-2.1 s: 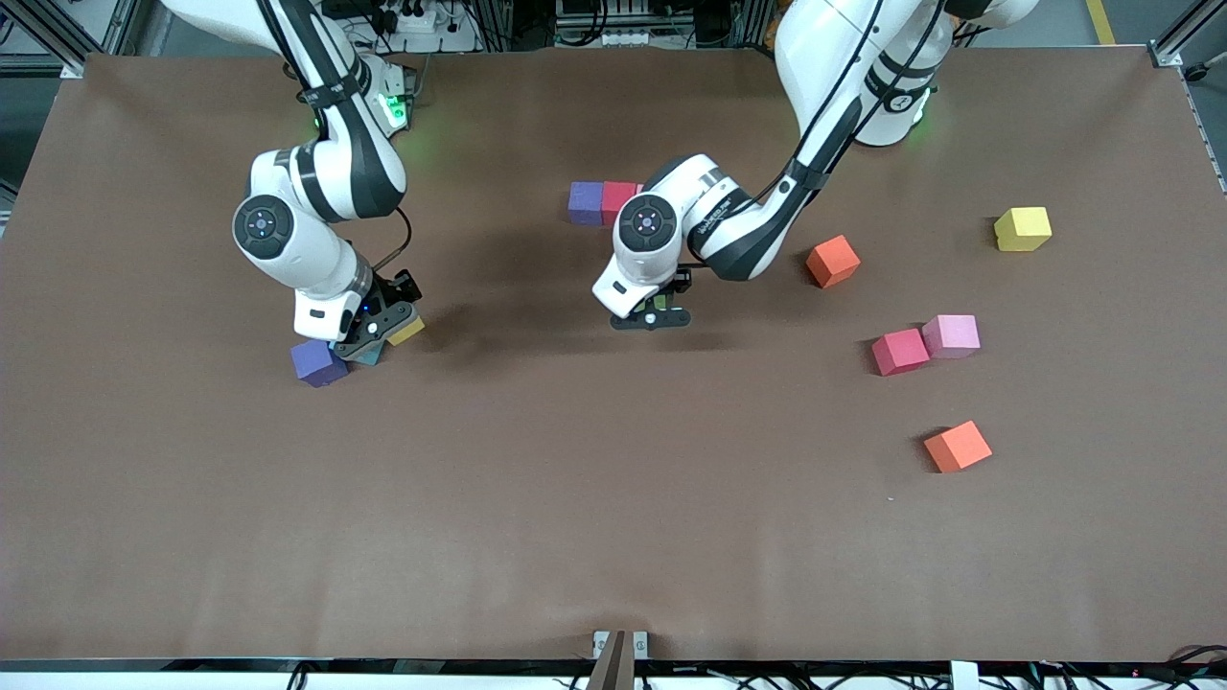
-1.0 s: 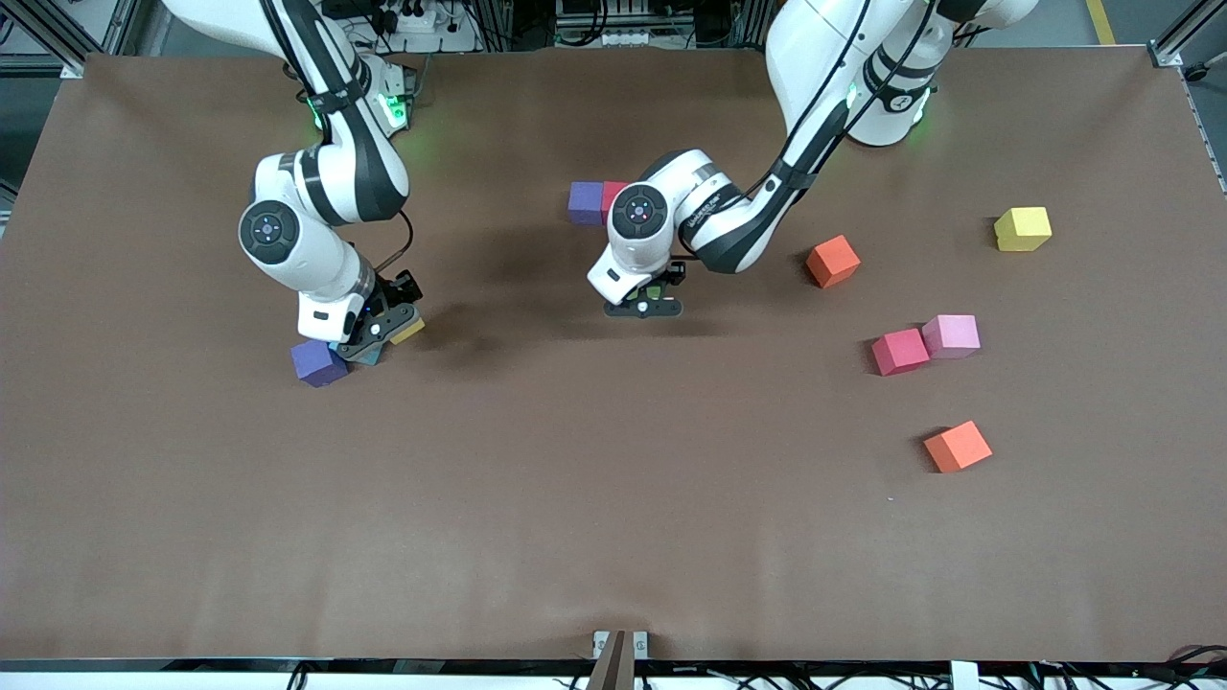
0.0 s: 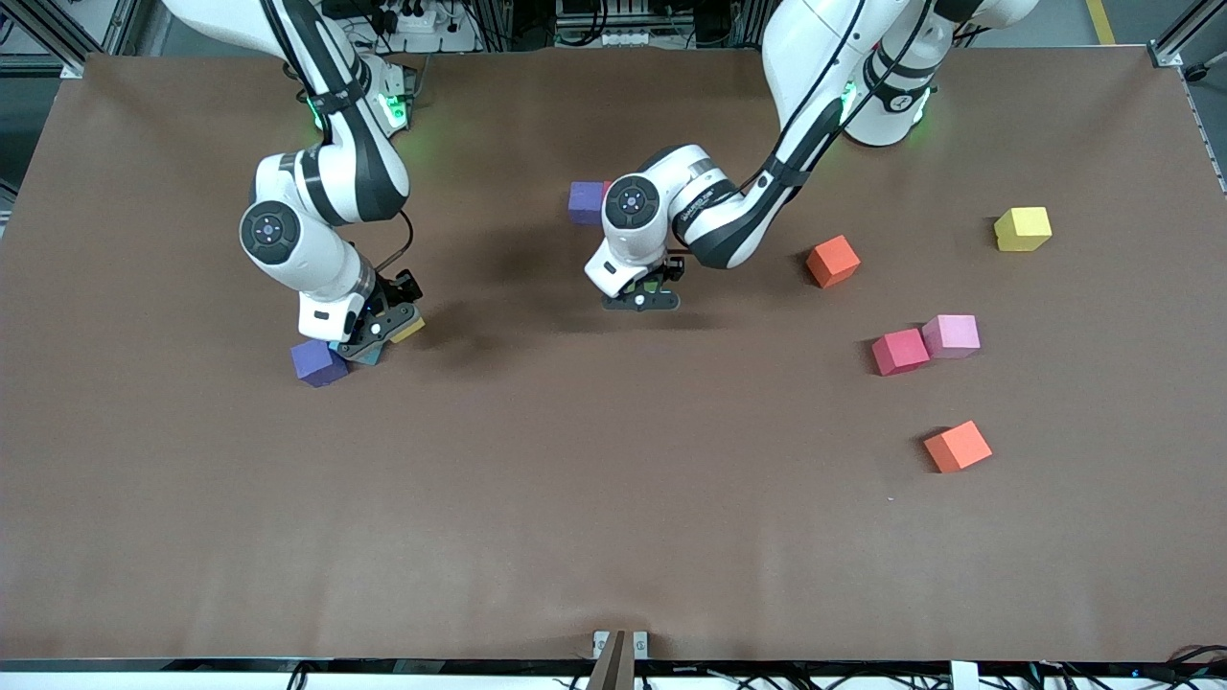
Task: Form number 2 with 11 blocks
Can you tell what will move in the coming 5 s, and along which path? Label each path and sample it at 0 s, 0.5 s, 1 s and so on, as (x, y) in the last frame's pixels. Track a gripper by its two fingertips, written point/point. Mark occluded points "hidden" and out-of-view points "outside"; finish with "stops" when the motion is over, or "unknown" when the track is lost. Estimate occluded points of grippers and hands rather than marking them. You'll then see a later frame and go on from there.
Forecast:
yellow block: (399, 320) (399, 320) (399, 319) (431, 307) (478, 312) (517, 303) (556, 291) (578, 282) (592, 277) (601, 275) (603, 276)
robot's left gripper: (629, 281)/(657, 281) (625, 279)/(653, 279) (622, 278)/(658, 278) (617, 281)/(664, 279) (628, 296)/(679, 289) (709, 319)/(765, 308) (788, 301)/(842, 284) (818, 286)/(866, 264) (819, 274)/(862, 252) stops
robot's right gripper: (385, 326)/(412, 309) (385, 326)/(412, 309) (385, 324)/(412, 307) (410, 317)/(436, 300) (470, 318)/(485, 291) (513, 325)/(517, 297) (559, 300)/(562, 272) (585, 295)/(587, 268) (599, 289)/(602, 263) stops

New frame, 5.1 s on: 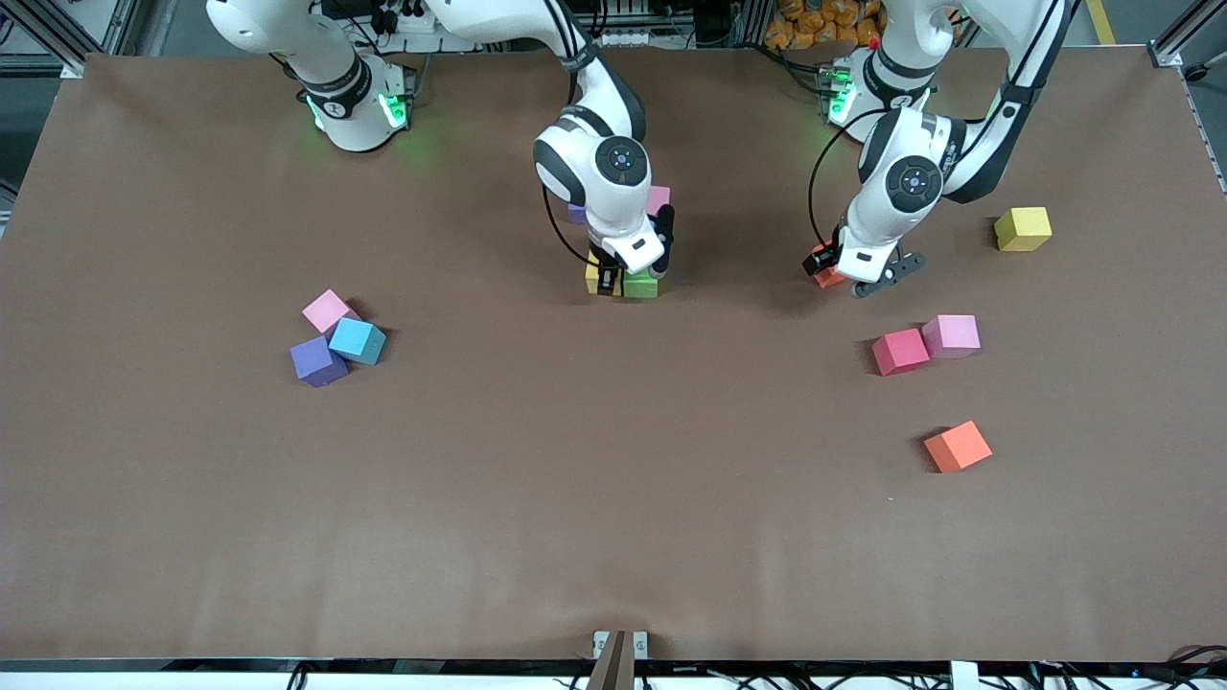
orange block: (832, 263) (831, 266) (816, 285) (787, 281) (759, 277) (690, 265) (608, 260) (575, 272) (567, 272) (560, 272) (554, 272)
robot's left gripper: (815, 271)/(853, 250) (817, 272)/(845, 258) (800, 287)/(826, 275) (792, 293)/(819, 281) (751, 280)/(778, 266) (681, 269)/(705, 251) (598, 268)/(614, 243) (566, 290)/(574, 262) (554, 283)/(559, 255) (550, 283)/(552, 255) (550, 286)/(550, 259)
robot's right gripper: (606, 289)/(610, 263) (605, 294)/(611, 258) (606, 302)/(613, 260) (587, 305)/(594, 259) (549, 310)/(563, 261) (445, 356)/(479, 311) (340, 389)/(381, 348) (341, 384)/(365, 337) (365, 363)/(381, 317) (360, 357)/(376, 312) (348, 355)/(364, 312)

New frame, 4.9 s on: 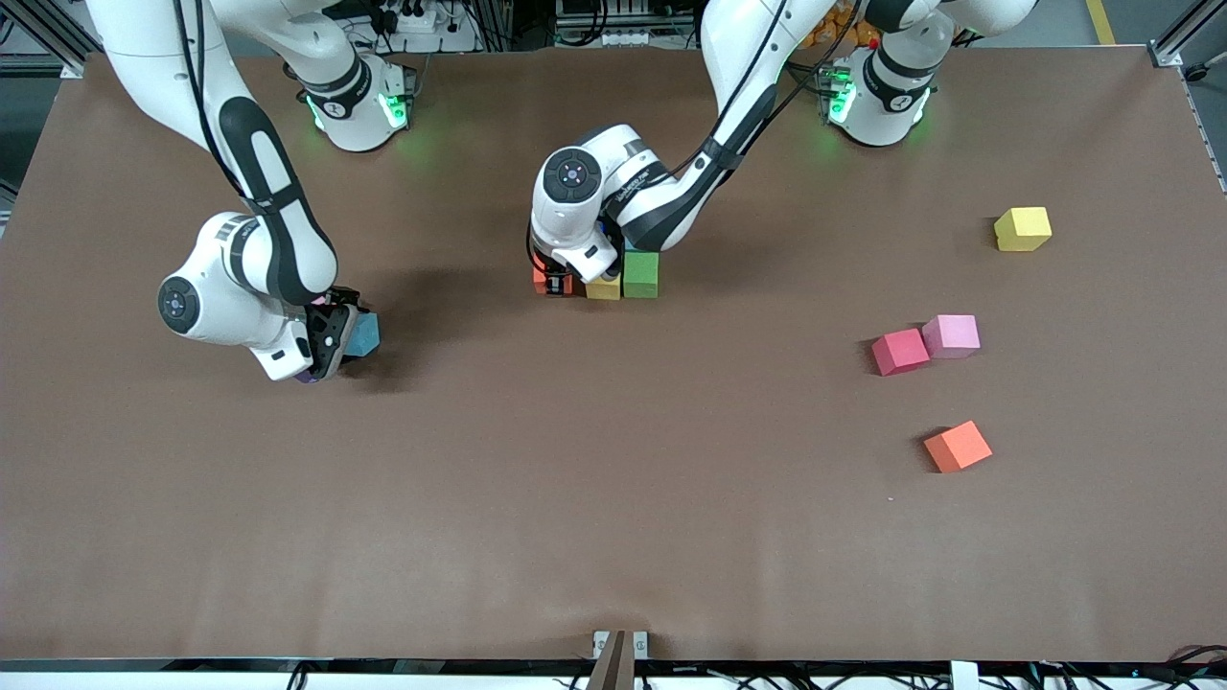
teal block: (357, 335) (360, 336) (375, 343) (405, 351) (439, 354) (461, 353) (462, 349) (459, 348) (465, 347) (492, 344) (534, 327)
robot's left gripper: (550, 286)/(550, 259) (556, 289)/(557, 263) (558, 282)/(561, 256) (562, 283)/(565, 257) (565, 284)/(567, 258) (569, 287)/(572, 261) (573, 288)/(575, 261) (577, 294)/(582, 251) (570, 285)/(578, 240) (615, 306)/(635, 258) (705, 329)/(750, 294)
robot's right gripper: (347, 356)/(364, 311) (354, 348)/(367, 317) (371, 353)/(382, 325) (398, 363)/(412, 335) (430, 363)/(449, 339) (449, 356)/(475, 339) (448, 352)/(477, 341) (445, 352)/(474, 342) (451, 350)/(480, 340) (479, 346)/(509, 339) (521, 328)/(551, 325)

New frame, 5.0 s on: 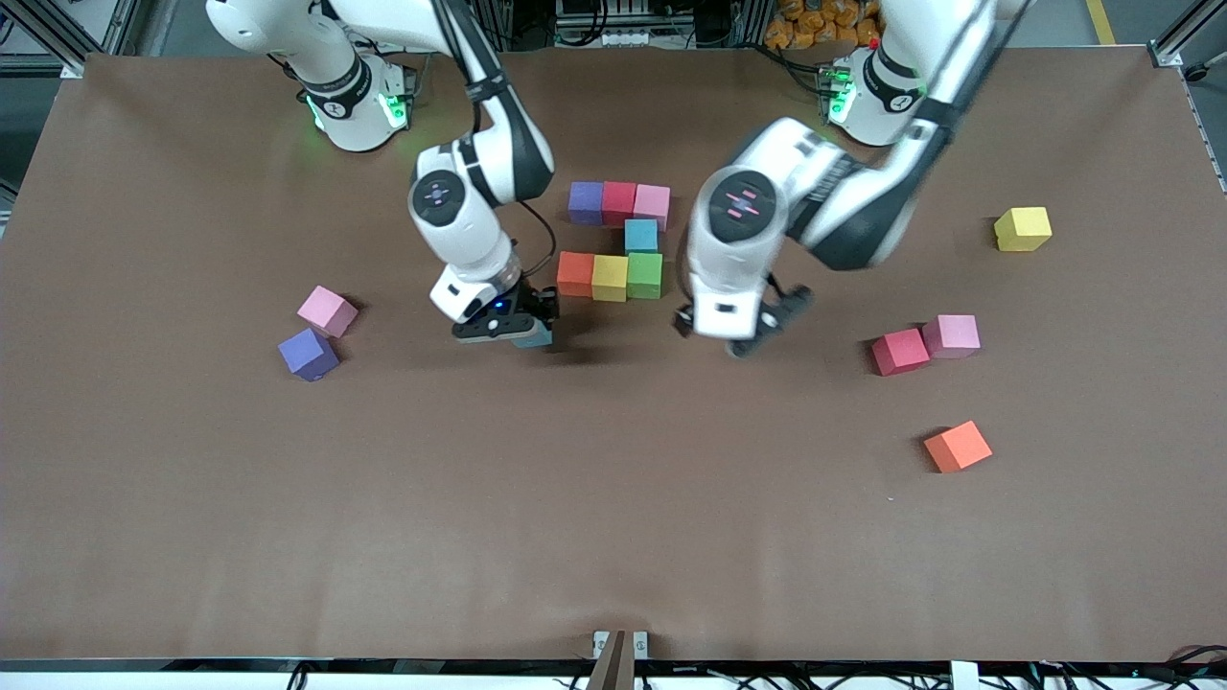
teal block: (531, 328) (558, 318) (565, 313) stops
crimson block: (899, 351) (899, 351) hidden (899, 351) (899, 351) (898, 352) (897, 353) (897, 353) (896, 354) (887, 364) (805, 368)
robot's left gripper: (692, 326)/(735, 289) (790, 347)/(844, 324) (838, 349)/(893, 332) (869, 359)/(924, 350) (874, 362)/(925, 353) (878, 359)/(928, 348) (877, 357)/(926, 346) (881, 357)/(930, 345) (883, 355)/(918, 346) (875, 365)/(905, 361) (791, 368)/(824, 371)
robot's right gripper: (516, 330)/(547, 326) (545, 320)/(575, 320) (553, 314)/(583, 315) (557, 312)/(586, 313) (560, 310)/(589, 311) (556, 309)/(592, 310) (551, 309)/(598, 312) (526, 327)/(573, 334) (522, 327)/(569, 333) (457, 355)/(506, 345) (368, 382)/(411, 354)

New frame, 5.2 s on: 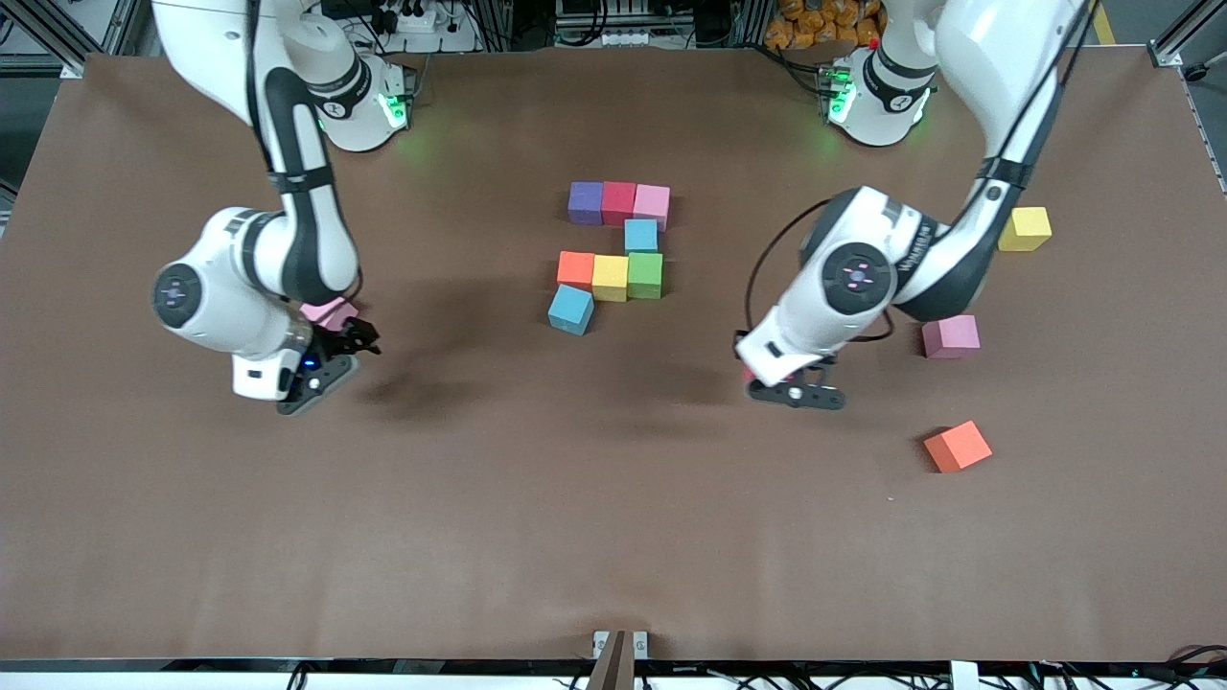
crimson block: (767, 370) (693, 363) (629, 350) (603, 353) (580, 358) (596, 374) (625, 394) (654, 397) (725, 396) (809, 384) (850, 371)
purple block: (307, 355) (307, 355) (307, 355) (308, 355) (309, 356) (309, 358) (311, 358) (312, 361) (334, 377) (418, 385) (534, 362)
robot's left gripper: (752, 362)/(786, 367) (670, 344)/(704, 347) (619, 339)/(651, 343) (573, 354)/(605, 357) (560, 356)/(591, 358) (578, 375)/(611, 376) (609, 385)/(644, 384) (638, 389)/(673, 387) (697, 389)/(734, 388) (802, 374)/(840, 374) (830, 362)/(870, 361)
robot's right gripper: (334, 382)/(377, 351) (284, 372)/(322, 339) (282, 362)/(320, 333) (280, 362)/(317, 334) (286, 365)/(323, 337) (295, 373)/(332, 344) (300, 372)/(333, 345) (304, 373)/(330, 350) (320, 390)/(341, 368) (420, 407)/(439, 379) (534, 377)/(552, 350)

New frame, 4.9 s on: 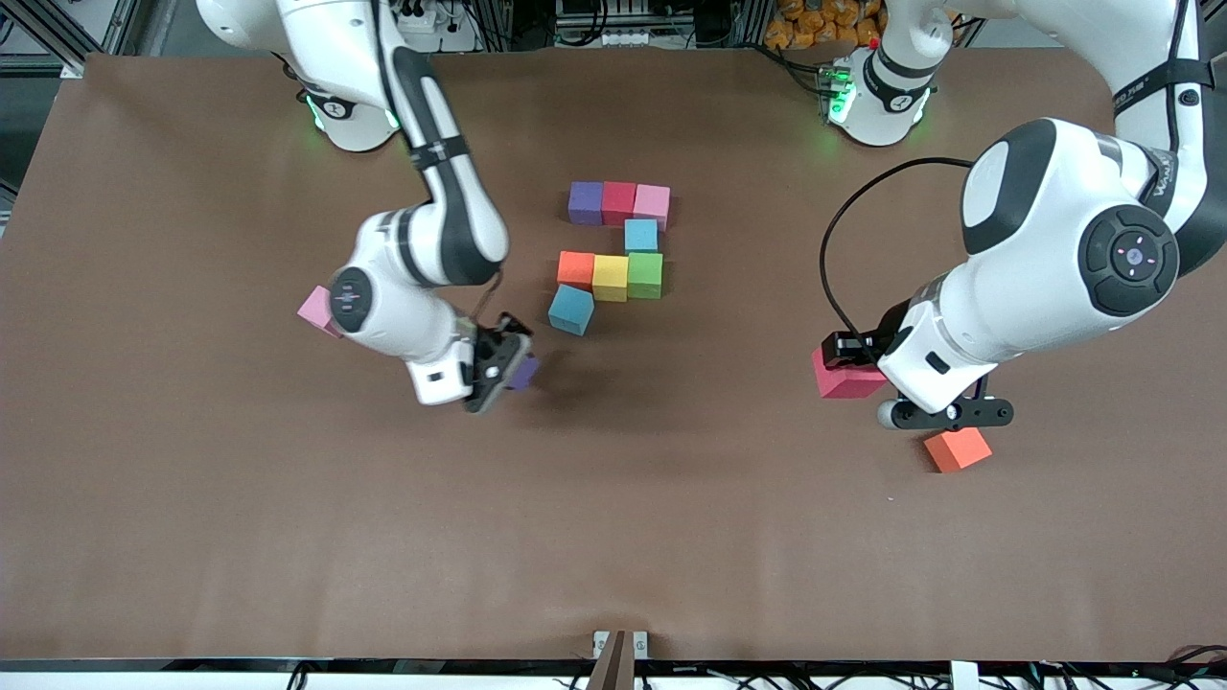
purple block: (514, 368) (575, 351) (596, 345) hidden hidden hidden hidden (559, 358) stops
robot's right gripper: (509, 384)/(527, 357) (573, 364)/(591, 337) (604, 357)/(622, 330) (612, 352)/(629, 325) (571, 384)/(590, 359) (530, 399)/(559, 388) (540, 372)/(570, 371) (542, 367)/(571, 369) stops

